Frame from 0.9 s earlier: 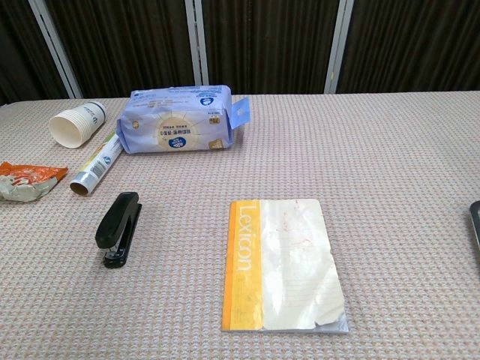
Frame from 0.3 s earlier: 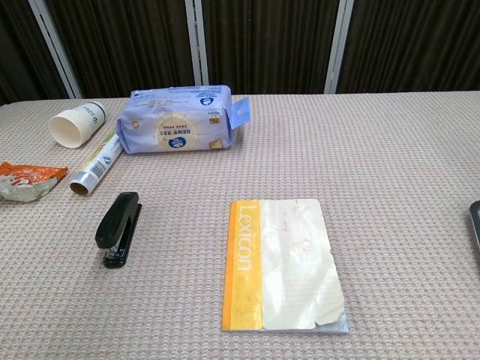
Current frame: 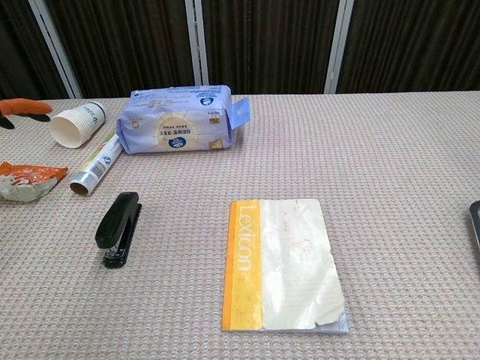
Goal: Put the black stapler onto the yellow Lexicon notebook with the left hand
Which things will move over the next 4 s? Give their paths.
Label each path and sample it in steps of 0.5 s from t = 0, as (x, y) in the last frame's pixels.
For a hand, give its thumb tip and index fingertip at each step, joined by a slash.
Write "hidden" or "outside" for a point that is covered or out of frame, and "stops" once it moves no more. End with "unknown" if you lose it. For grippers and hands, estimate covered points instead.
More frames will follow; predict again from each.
black stapler: (119, 229) (119, 229) (128, 227) (119, 229) (134, 216) (237, 220) (290, 241) (292, 254) (291, 258)
left robot hand: (0, 184)/(52, 110) (87, 230)/(140, 151) (127, 253)/(181, 189) (129, 253)/(136, 231) (149, 234)/(149, 214) (254, 238)/(252, 215) (310, 262)/(313, 237) (310, 274)/(330, 240) (301, 268)/(363, 191)

